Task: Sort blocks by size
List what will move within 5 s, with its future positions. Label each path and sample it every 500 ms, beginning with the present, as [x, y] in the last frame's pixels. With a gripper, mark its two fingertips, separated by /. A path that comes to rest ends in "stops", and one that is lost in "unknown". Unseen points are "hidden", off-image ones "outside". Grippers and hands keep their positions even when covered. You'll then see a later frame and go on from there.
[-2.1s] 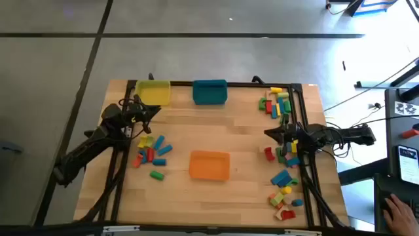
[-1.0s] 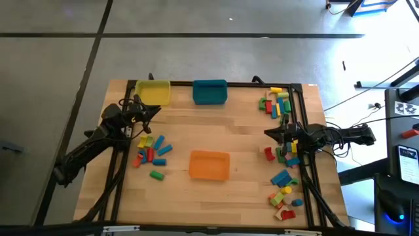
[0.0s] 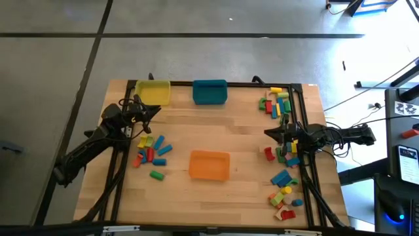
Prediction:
dark green arch block: [263, 104] [263, 104] [263, 104] [263, 104] [263, 104] [263, 104] [263, 104] hidden hidden hidden [223, 81]
robot's left gripper: [161, 107]/[161, 108] [161, 107]/[161, 108] [159, 104]/[160, 105] [159, 103]/[159, 104] [151, 98]/[152, 99] [145, 97]/[146, 98] [145, 97]/[145, 98] [145, 97]/[145, 98] [139, 97]/[139, 97] [149, 95]/[149, 96] [157, 94]/[157, 95]
robot's right gripper: [264, 132]/[264, 131] [265, 124]/[266, 123] [273, 110]/[274, 109] [272, 95]/[273, 95] [263, 100]/[263, 99] [261, 106]/[266, 104] [258, 103]/[264, 101] [258, 106]/[264, 104] [259, 105]/[260, 104] [243, 94]/[244, 93] [224, 84]/[225, 83]

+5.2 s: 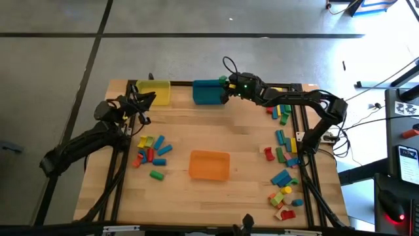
dark green arch block: [223, 81] [220, 85] [219, 87] [219, 86] [218, 85] [219, 83] hidden hidden hidden [217, 92] [217, 93]
robot's right gripper: [220, 83]/[221, 82] [217, 90]/[218, 89] [218, 89]/[219, 88] [219, 92]/[220, 91] [216, 87]/[217, 86] [214, 89]/[215, 88] [217, 94]/[218, 93] [217, 94]/[218, 93] [217, 94]/[218, 93] [217, 94]/[219, 93] [216, 91]/[219, 89]

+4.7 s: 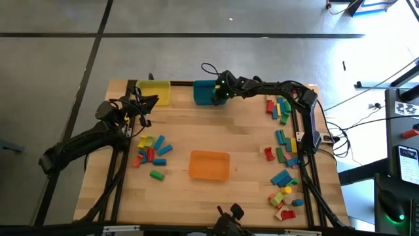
robot's left gripper: [159, 97]/[159, 98] [162, 98]/[162, 99] [173, 105]/[173, 106] [177, 110]/[177, 111] [169, 125]/[169, 125] [155, 125]/[156, 132] [155, 129]/[155, 135] [151, 133]/[151, 139] [151, 133]/[151, 139] [148, 135]/[148, 140] [148, 137]/[148, 138]
robot's right gripper: [216, 94]/[219, 92] [219, 89]/[222, 87] [221, 112]/[223, 108] [217, 125]/[218, 122] [214, 131]/[215, 127] stops

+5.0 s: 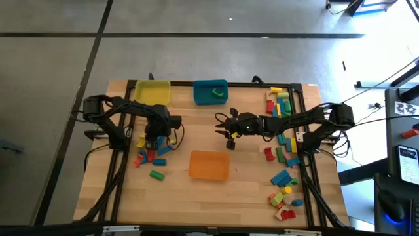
light green arch block: hidden hidden [189, 106] [198, 96] [208, 88] [207, 91] stops
robot's left gripper: [148, 137]/[148, 138] [158, 128]/[158, 128] [177, 112]/[177, 113] [194, 94]/[195, 95] [202, 84]/[202, 85] [202, 89]/[202, 89] [201, 89]/[201, 90] [201, 88]/[202, 91] [200, 83]/[202, 88] [188, 95]/[190, 100] [168, 116]/[170, 121]
robot's right gripper: [215, 131]/[216, 127] [217, 129]/[218, 125] [224, 121]/[226, 117] [226, 106]/[228, 102] stops

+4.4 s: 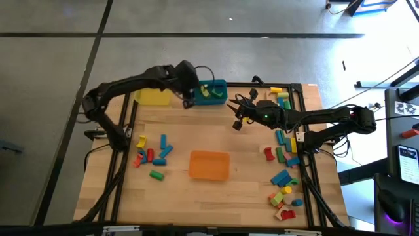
robot's left gripper: [192, 90]/[194, 96] [173, 113]/[174, 117] [157, 119]/[159, 124] [145, 130]/[145, 135] [141, 131]/[142, 139] [141, 133]/[142, 139] [141, 135]/[141, 140] [139, 134]/[139, 138] [137, 134]/[138, 138] [139, 138]/[139, 139] [144, 134]/[144, 134]

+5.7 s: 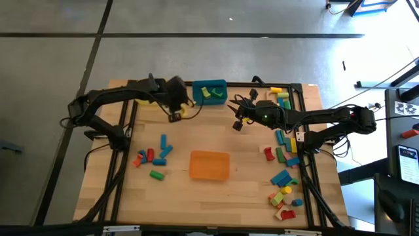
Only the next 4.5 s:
yellow arch block: [183, 108] [198, 84] [207, 84] [208, 88] [205, 91] [204, 94] [204, 94] [202, 98] stops
robot's left gripper: [181, 105]/[181, 106] [196, 78]/[197, 79] [203, 80]/[204, 80] [203, 85]/[204, 86] [202, 88]/[202, 89] [199, 91]/[200, 92] [199, 90]/[200, 93] [194, 87]/[196, 93] [178, 117]/[179, 123] [155, 137]/[157, 143]

